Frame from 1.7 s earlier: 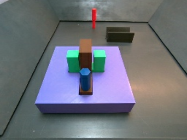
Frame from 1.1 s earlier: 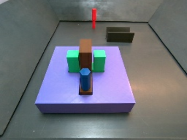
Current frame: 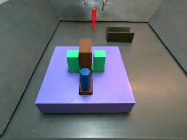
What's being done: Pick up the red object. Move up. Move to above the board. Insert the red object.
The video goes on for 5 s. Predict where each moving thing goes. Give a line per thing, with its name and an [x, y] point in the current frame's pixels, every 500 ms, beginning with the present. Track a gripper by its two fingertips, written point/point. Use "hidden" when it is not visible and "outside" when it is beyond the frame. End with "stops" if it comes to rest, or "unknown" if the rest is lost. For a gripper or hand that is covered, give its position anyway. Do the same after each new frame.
red peg: [94, 18] [94, 18] [94, 18] [94, 18] [93, 18] [93, 15] [93, 8] hidden hidden hidden hidden
gripper: [103, 9]/[87, 9] [102, 15]/[86, 14] [97, 16]/[91, 15] [97, 15]/[90, 14] [96, 15]/[90, 14] [96, 15]/[89, 15] [97, 1]/[90, 0] outside outside outside outside

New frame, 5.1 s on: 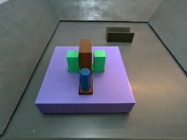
red peg: hidden hidden hidden [88, 19] [89, 31] [88, 32] [88, 34] [88, 35] [88, 36] [86, 37] [87, 40]
gripper: outside outside outside [94, 19]/[82, 18] [95, 29]/[83, 28] [95, 32]/[82, 31] [94, 32]/[82, 31] [94, 32]/[82, 31] [94, 33]/[82, 32] [92, 35]/[80, 34] [93, 38]/[82, 37]

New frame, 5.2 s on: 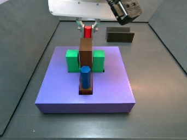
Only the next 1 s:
red peg: [88, 41] [86, 44] [87, 47]
gripper: [93, 38]/[82, 38] [92, 42]/[80, 41] [93, 44]/[82, 44]

